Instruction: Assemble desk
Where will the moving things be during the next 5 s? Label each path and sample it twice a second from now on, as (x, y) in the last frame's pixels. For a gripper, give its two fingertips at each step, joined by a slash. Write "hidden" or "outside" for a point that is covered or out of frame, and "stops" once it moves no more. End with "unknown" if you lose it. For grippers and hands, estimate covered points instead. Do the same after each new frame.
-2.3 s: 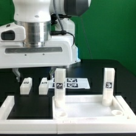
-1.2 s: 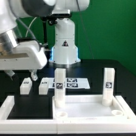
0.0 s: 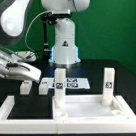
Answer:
white desk leg: (44, 86) (44, 86) (44, 86) (44, 86) (44, 86) (44, 86) (45, 86) (47, 86) (49, 82) (52, 70) (64, 67)
gripper: (24, 80)/(36, 81) (32, 81)/(43, 83) (31, 82)/(43, 85) (35, 85)/(47, 88) (38, 86)/(50, 89) (38, 86)/(50, 90) (41, 87)/(47, 89) (41, 87)/(47, 89) (40, 83)/(46, 85) (39, 74)/(45, 75) (59, 59)/(65, 60)

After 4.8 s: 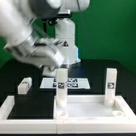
white desk leg: (54, 72) (78, 61) (79, 62) (82, 64) (93, 69) (109, 73) (121, 78) (121, 83) (120, 87) (120, 90) (121, 93)
gripper: (43, 71)/(49, 72) (70, 54)/(77, 55) (72, 52)/(80, 52) (78, 50)/(87, 49) (93, 52)/(104, 52) (99, 53)/(110, 53) (118, 59)/(129, 58) (117, 64)/(128, 63) (116, 69)/(127, 68) (116, 72)/(127, 72) (118, 74)/(129, 73)

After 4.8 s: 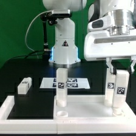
white desk leg: (121, 92) (122, 94) (122, 97) (122, 97) (122, 97) (122, 97) (122, 97) (121, 96) stops
gripper: (117, 73)/(128, 73) (118, 76)/(130, 75) (119, 80)/(130, 79) (115, 80)/(134, 79) (112, 80)/outside (114, 78)/outside (108, 81)/(133, 82) (108, 81)/(133, 81) (111, 85)/(135, 85) (117, 85)/(128, 86) (115, 84)/(122, 87)

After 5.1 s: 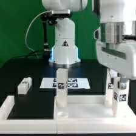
gripper: (116, 84)/(122, 87) (117, 83)/(123, 89) (114, 85)/(134, 90) (110, 87)/(135, 88) (116, 87)/(126, 88) (116, 87)/(123, 90) (117, 86)/(122, 91) (112, 87)/(133, 91) (110, 89)/(135, 90) (116, 89)/(127, 90) (115, 89)/(121, 92)

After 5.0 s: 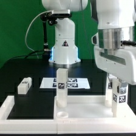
gripper: (115, 89)/(121, 92) (115, 88)/(124, 93) (113, 89)/outside (110, 92)/(133, 91) (115, 92)/(127, 92) (115, 90)/(122, 93) (116, 90)/(122, 93) (110, 90)/(133, 93) (115, 92)/outside (118, 92)/(129, 92) (116, 92)/(126, 93)

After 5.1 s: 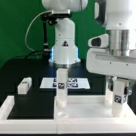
white desk leg: (120, 99) (120, 99) (119, 99) (112, 98) stops
white desk top: (90, 110) (89, 109) (88, 109) (85, 107) stops
gripper: (116, 91)/(126, 93) (117, 91)/(122, 94) (119, 90)/(121, 94) (115, 90)/(113, 94) (115, 89)/(112, 96) (109, 78)/(106, 83) (106, 79)/(103, 84) (70, 65)/(76, 66) (60, 67)/(74, 66) (21, 74)/(39, 74) (21, 79)/(40, 80)

